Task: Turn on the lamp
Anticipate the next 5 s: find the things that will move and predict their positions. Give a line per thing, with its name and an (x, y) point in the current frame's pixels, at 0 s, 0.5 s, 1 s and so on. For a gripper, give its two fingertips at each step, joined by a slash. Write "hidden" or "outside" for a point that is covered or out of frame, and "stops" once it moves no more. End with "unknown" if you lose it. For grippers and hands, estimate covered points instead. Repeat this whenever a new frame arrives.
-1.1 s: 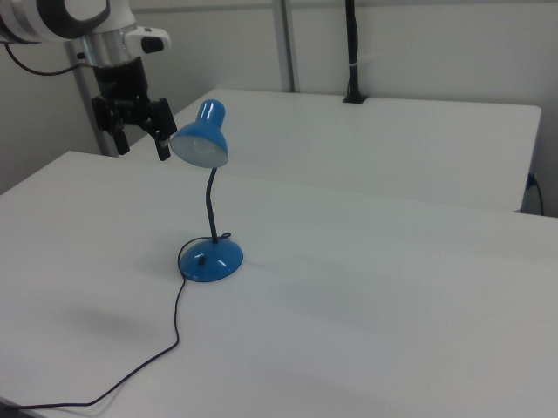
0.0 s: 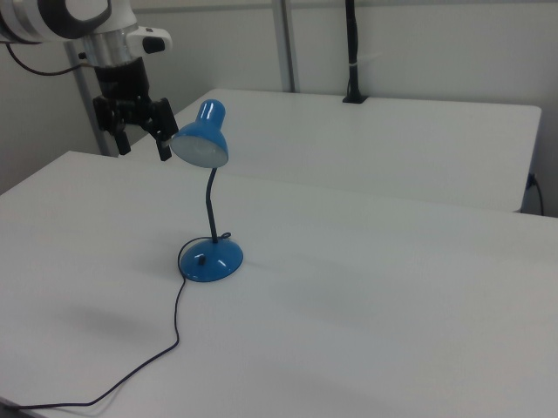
gripper: (166, 159)/(129, 154) (166, 159)/(129, 154) (157, 164)/(141, 162) (151, 165)/(151, 165) (164, 187)/(163, 187) (172, 236)/(172, 236) (184, 260)/(183, 260) (198, 262)/(198, 262) (203, 255)/(202, 255) stops

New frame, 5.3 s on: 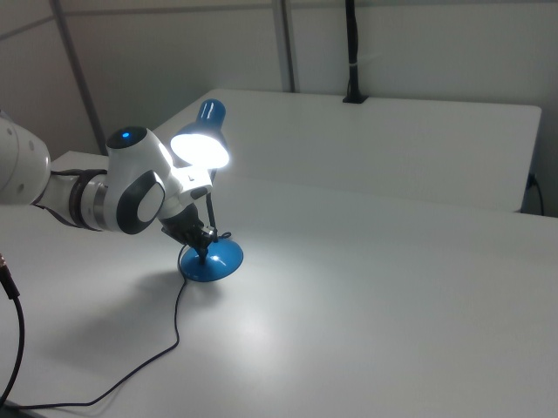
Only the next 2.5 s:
gripper: (205, 254)/(205, 254) (193, 258)/(193, 258) (166, 247)/(166, 247) (154, 191)/(153, 191) (173, 172)/(147, 169) (187, 167)/(151, 161)

